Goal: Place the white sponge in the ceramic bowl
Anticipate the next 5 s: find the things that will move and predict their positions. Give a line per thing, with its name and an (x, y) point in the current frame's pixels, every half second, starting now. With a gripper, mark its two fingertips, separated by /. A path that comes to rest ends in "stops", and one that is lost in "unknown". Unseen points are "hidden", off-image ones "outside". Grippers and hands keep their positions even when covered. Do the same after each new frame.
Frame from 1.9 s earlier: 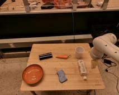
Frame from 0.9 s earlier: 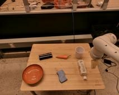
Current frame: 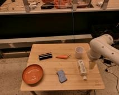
robot's right gripper: (89, 70)/(85, 56) (83, 71)/(79, 57) (77, 72)/(72, 59) (73, 76)/(67, 63) (72, 78)/(65, 66) (72, 80)/(64, 69) (71, 81)/(61, 71) (70, 82)/(60, 73) (70, 82)/(59, 74) (69, 82)/(57, 75) (68, 83)/(57, 76)

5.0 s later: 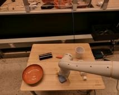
blue-grey sponge: (62, 76) (62, 76) (62, 76) (62, 76) (62, 76) (62, 76) (62, 76) (61, 76) (59, 75) (59, 75) (58, 74)
robot's right gripper: (68, 83)/(57, 76) (68, 83)/(56, 77) (67, 83)/(56, 77) (67, 83)/(55, 77) (66, 83)/(54, 77) (66, 82)/(54, 77) (65, 82)/(54, 77) (65, 82)/(54, 77) (61, 81)/(57, 79) (59, 80)/(58, 79) (57, 78)/(56, 77)

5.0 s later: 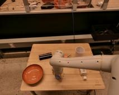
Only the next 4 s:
blue-grey sponge: (58, 74) (54, 72) (48, 70) (45, 69) (42, 69) (40, 69) (39, 70) (38, 70) (37, 70)
robot's right gripper: (57, 78)/(56, 77) (53, 76)/(52, 76) (48, 74)/(48, 74) (46, 73)/(45, 73) (43, 72)/(42, 72) (41, 73)/(40, 73) (42, 73)/(37, 73) (44, 73)/(34, 73) (45, 73)/(32, 73)

